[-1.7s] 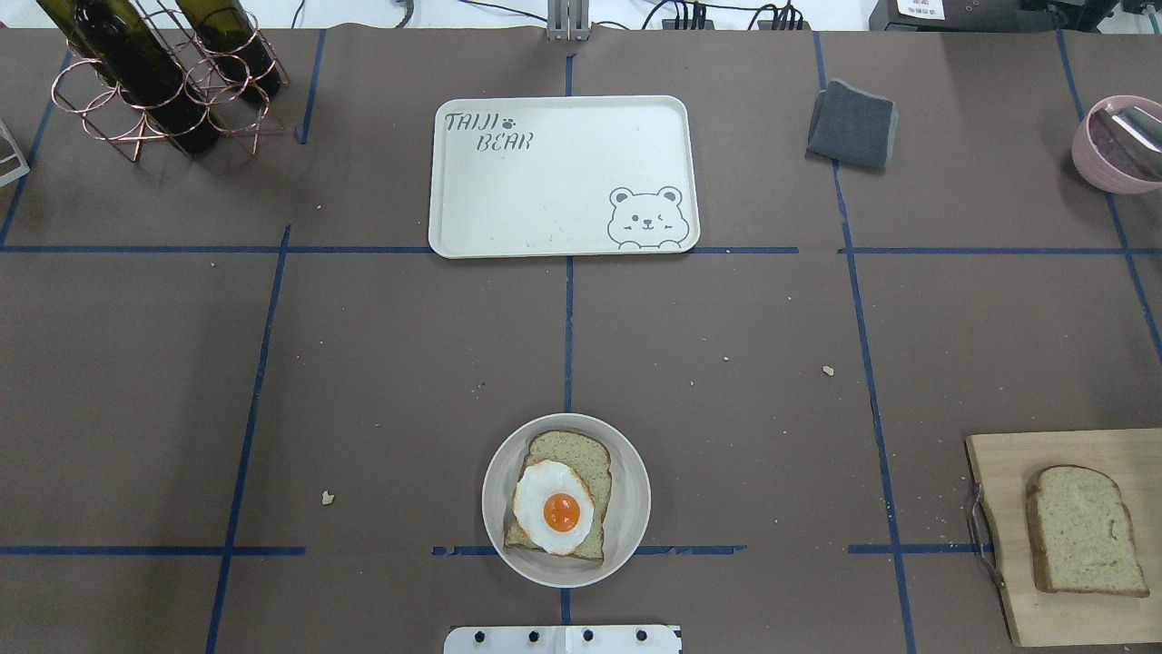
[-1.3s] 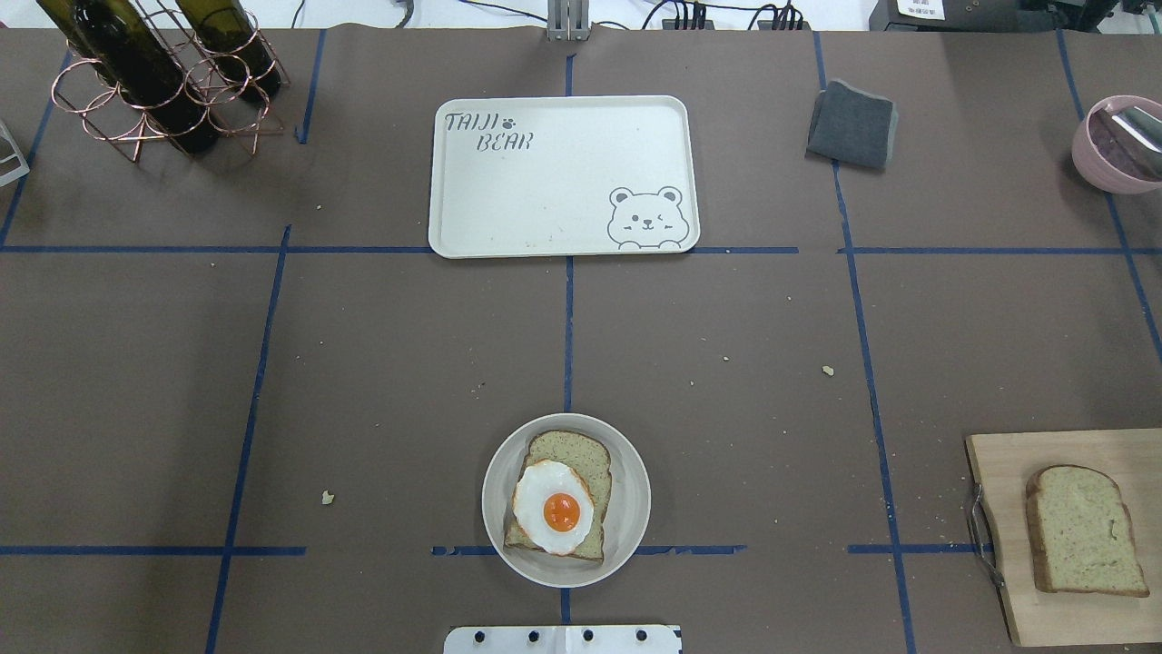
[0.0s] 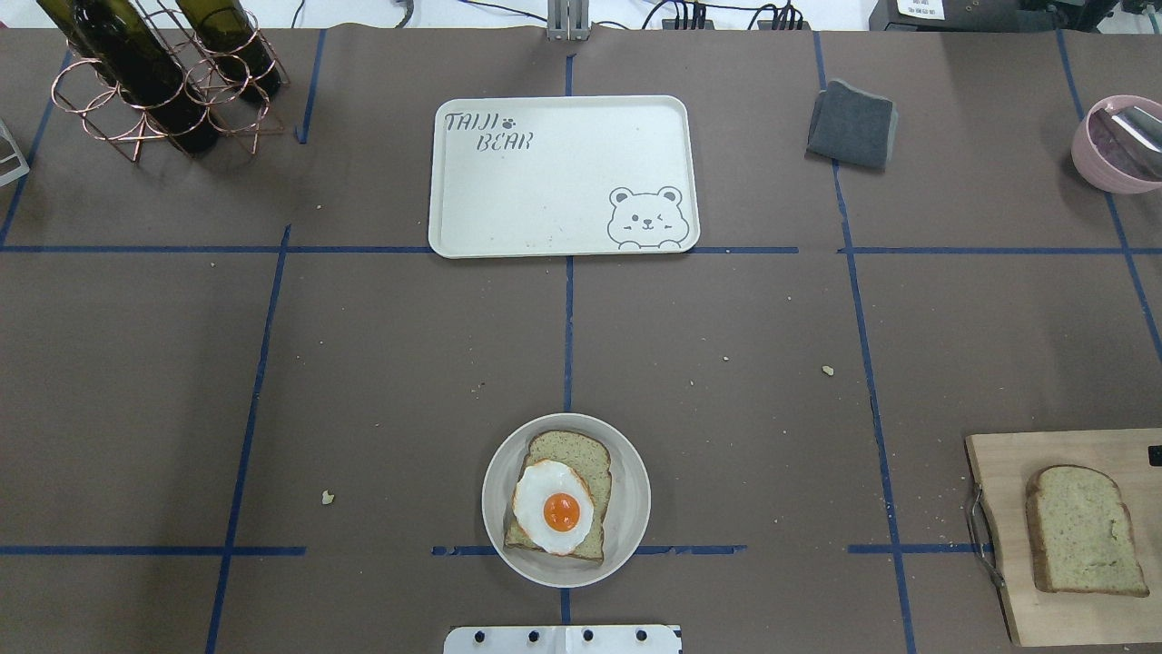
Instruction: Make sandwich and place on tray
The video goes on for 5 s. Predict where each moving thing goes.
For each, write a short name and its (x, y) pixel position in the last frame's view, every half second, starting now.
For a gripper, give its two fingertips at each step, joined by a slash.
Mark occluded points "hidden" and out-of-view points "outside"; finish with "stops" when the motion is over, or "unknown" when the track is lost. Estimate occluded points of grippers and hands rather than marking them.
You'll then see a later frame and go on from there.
plain bread slice: (1086, 532) (1086, 532) (1085, 532) (1082, 533) (1062, 534) (1024, 533) (826, 453) (645, 427) (588, 454) (557, 485) (553, 493)
robot's right gripper: outside (1145, 490)/outside (1119, 507)/(1153, 510) (1116, 515)/(1140, 517) (1122, 517)/(1125, 517) (1073, 510)/(1076, 510) (894, 427)/(896, 428) (680, 404)/(683, 406) (603, 452)/(606, 453) (604, 470)/(607, 471) (603, 474)/(610, 476)

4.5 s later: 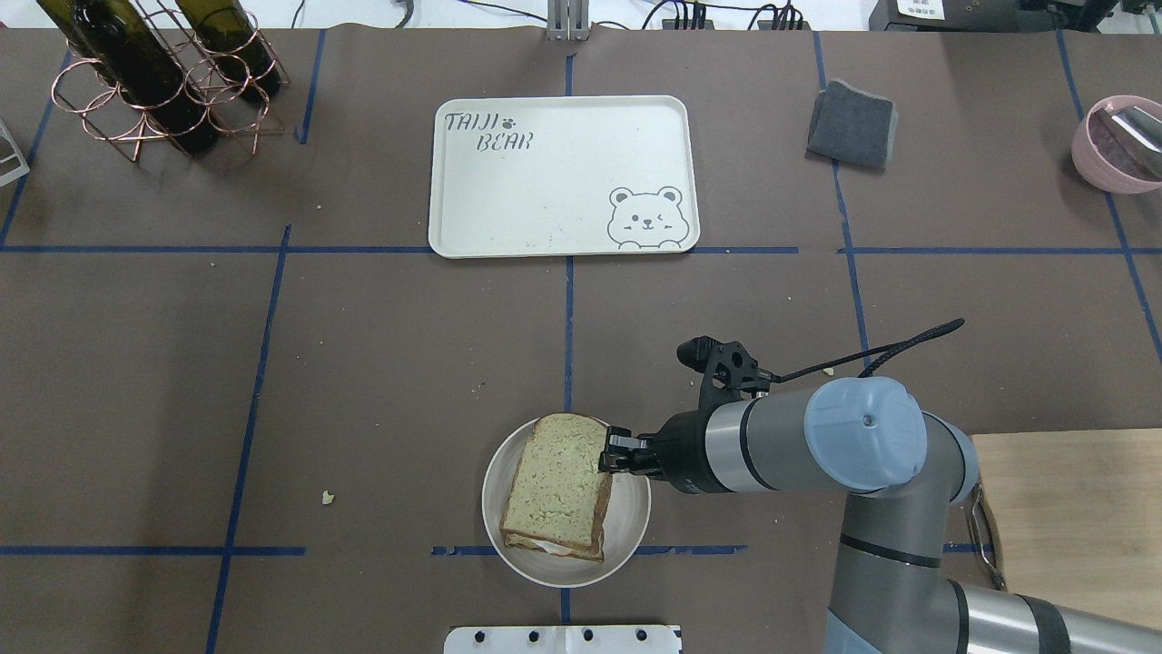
robot's left gripper: outside outside outside outside outside (171, 266)/(209, 294) (379, 373)/(434, 375) (462, 435)/(489, 433) (483, 460)/(510, 459) (491, 476)/(516, 476) (496, 483)/(511, 483)
robot's right gripper: (604, 468)/(607, 469) (603, 476)/(608, 478) (634, 414)/(687, 423) (780, 286)/(849, 291) (1008, 261)/(1080, 252) outside outside outside stops

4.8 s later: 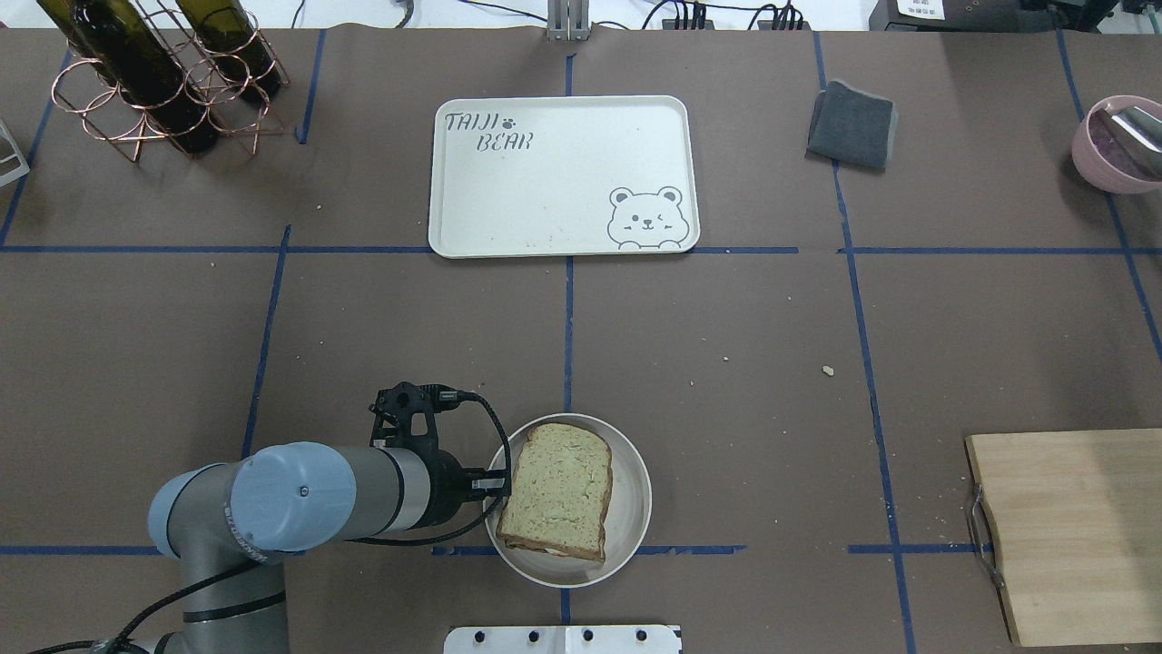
plain bread slice: (557, 490) (563, 487) (568, 484) (565, 402) (557, 286) (550, 170) (547, 150) stops
round white plate: (568, 500) (572, 497) (576, 495) (571, 414) (561, 298) (552, 183) (550, 164) stops
bread slice with egg topping: (561, 496) (566, 494) (570, 491) (566, 412) (557, 300) (548, 188) (548, 169) stops
fried egg: (556, 507) (561, 505) (567, 504) (563, 423) (554, 307) (546, 192) (546, 171) stops
robot's left gripper: (494, 481)/(514, 481) (496, 484)/(510, 484) (504, 487)/(507, 487) (510, 441)/(513, 441) (490, 267)/(493, 266) (490, 164)/(493, 164) (486, 162)/(502, 161) (388, 143)/(445, 149) (187, 178)/(252, 200) outside outside

